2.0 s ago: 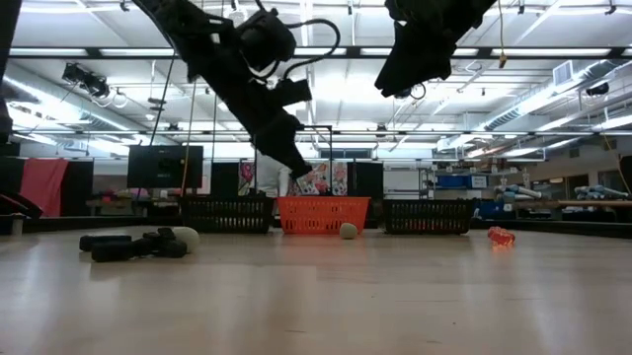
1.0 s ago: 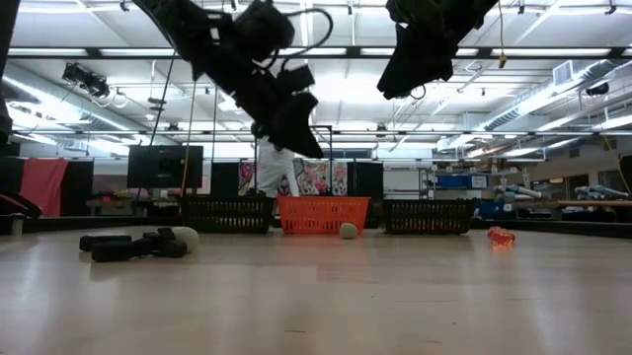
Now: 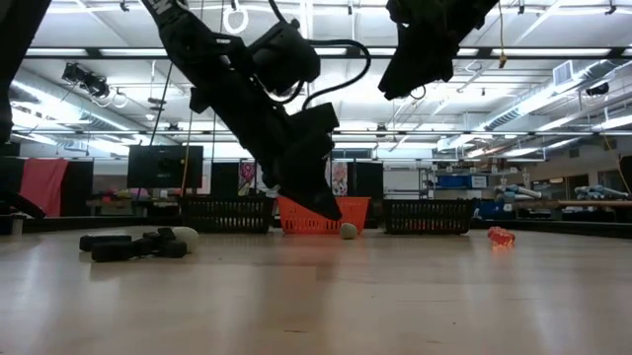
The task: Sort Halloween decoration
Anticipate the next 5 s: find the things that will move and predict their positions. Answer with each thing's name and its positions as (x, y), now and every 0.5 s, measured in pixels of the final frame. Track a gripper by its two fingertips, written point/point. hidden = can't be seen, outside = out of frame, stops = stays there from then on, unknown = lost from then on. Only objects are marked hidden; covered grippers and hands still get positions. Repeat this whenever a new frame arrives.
small beige skull: (348, 231) (348, 231) hidden hidden (341, 202) (292, 180) hidden hidden hidden hidden hidden
robot's left gripper: (332, 214)/(340, 215) (346, 219)/(360, 219) (346, 238)/(359, 238) (351, 234)/(355, 234) (356, 197)/(360, 195) (312, 163)/(316, 163) (245, 186)/(248, 188) (235, 196)/(240, 199) (229, 201)/(233, 205) (235, 165)/(240, 168) (226, 134)/(224, 121)

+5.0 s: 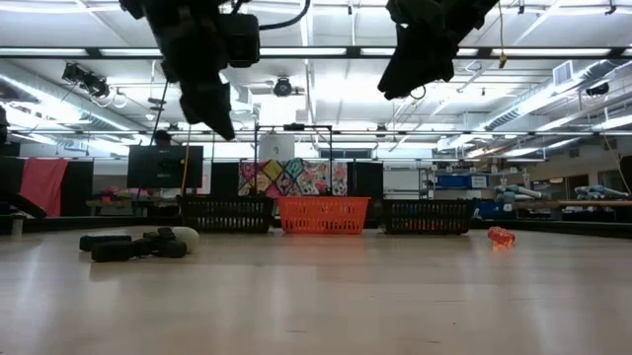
small beige skull: (183, 240) (183, 240) (183, 240) (184, 240) (187, 239) (197, 239) stops
black oblong toy: (113, 251) (113, 251) (113, 251) (116, 250) (121, 245) (131, 225) (215, 200) (278, 229) (288, 238) stops
black figurine: (161, 244) (161, 244) (162, 243) (157, 242) (156, 241) (180, 242) stops
robot's left gripper: (226, 134)/(224, 121) (145, 182)/(130, 169) (143, 226)/(128, 214) (140, 249)/(122, 248) (129, 253)/(124, 253) (132, 224)/(132, 224) (209, 194)/(209, 193) (297, 177)/(298, 176) (303, 173)/(304, 172) (293, 214)/(292, 207) (293, 234)/(288, 234)

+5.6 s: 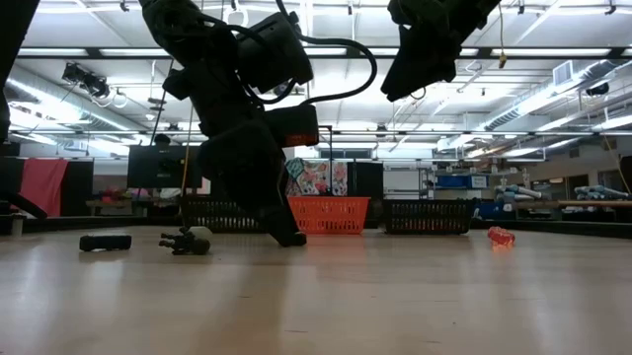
small beige skull: (199, 239) (199, 239) (199, 239) (199, 239) (199, 239) (199, 239) (199, 239) (199, 239) (201, 238) (217, 237) (228, 236)
black oblong toy: (292, 239) (297, 239) (312, 200) (327, 170) (317, 171) hidden hidden hidden hidden hidden hidden
robot's left gripper: (289, 247)/(285, 249) (288, 244)/(288, 245) (307, 201)/(307, 201) (324, 170)/(325, 170) (314, 170)/(316, 171) (308, 177)/(318, 176) (311, 173)/(314, 162) (226, 192)/(215, 184) (218, 208)/(206, 208) (214, 231)/(200, 234) (219, 246)/(207, 251)

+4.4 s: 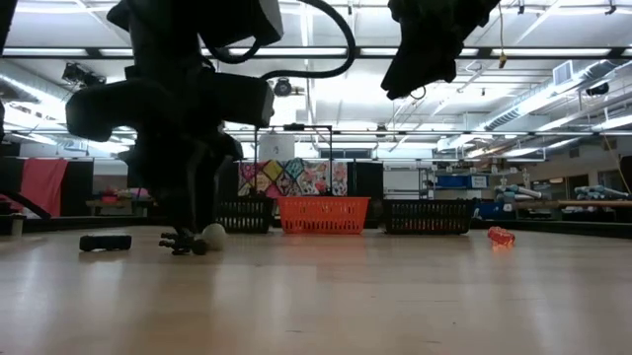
small beige skull: (211, 237) (227, 236) (233, 236) (259, 235) (278, 237) (278, 237) (280, 236) (281, 236) (275, 226) (250, 187) (247, 177)
robot's left gripper: (204, 231)/(189, 234) (221, 240)/(208, 244) (222, 248)/(218, 250) (225, 249)/(224, 249) (242, 239)/(240, 240) (275, 223)/(270, 226) (286, 234)/(281, 235) (279, 241)/(278, 241) (267, 239)/(267, 240) (249, 182)/(250, 183) (247, 174)/(248, 175)

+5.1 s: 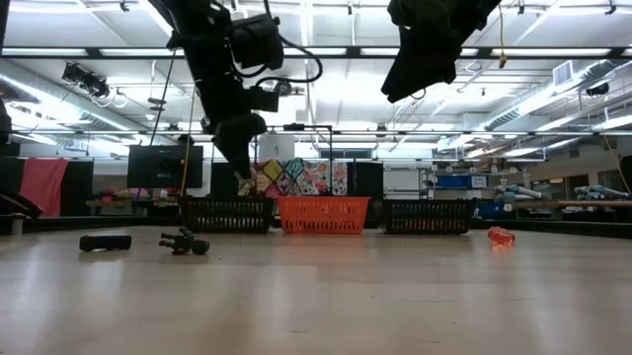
black figurine: (185, 243) (185, 243) (185, 243) (185, 243) (185, 243) (185, 243) (195, 241) (213, 226) (253, 197) (316, 174) (321, 182)
robot's left gripper: (246, 175)/(247, 176) (241, 186)/(245, 188) (247, 174)/(253, 171) (243, 149)/(239, 135) (203, 200)/(188, 192) (196, 230)/(181, 231) (178, 238)/(172, 239) (197, 230)/(197, 230) (239, 200)/(239, 200) (318, 170)/(318, 170) (314, 172)/(314, 172)

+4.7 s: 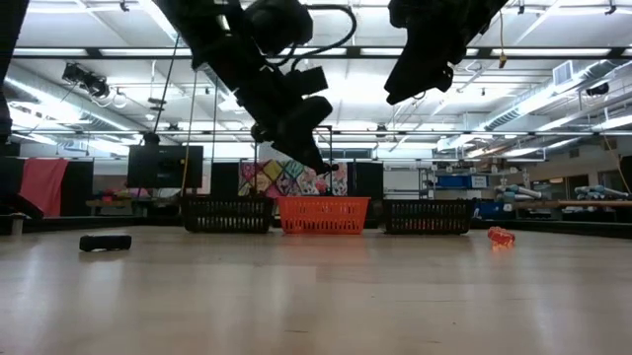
black figurine: (325, 168) (319, 192) hidden hidden hidden hidden hidden hidden hidden hidden hidden
black oblong toy: (105, 243) (105, 243) (105, 243) (105, 243) (105, 243) (104, 243) (116, 238) (180, 212) (245, 187) (299, 166) (314, 174)
robot's left gripper: (322, 167)/(322, 167) (314, 187)/(314, 187) (307, 189)/(316, 189) (269, 161)/(273, 152) (146, 173)/(142, 168) (128, 216)/(125, 215) (109, 250)/(110, 250) (118, 244)/(118, 244) (236, 184)/(236, 184) (320, 144)/(320, 144) (317, 178)/(317, 178)
robot's right gripper: (386, 91)/(389, 102) (386, 92)/(388, 102) (384, 94)/(387, 103) (394, 103)/(396, 110) (387, 98)/(390, 105) (383, 93)/(386, 101) (383, 93)/(386, 101) (383, 93)/(386, 102) (388, 96)/(390, 105) (433, 136)/(434, 142) (456, 170)/(459, 175)

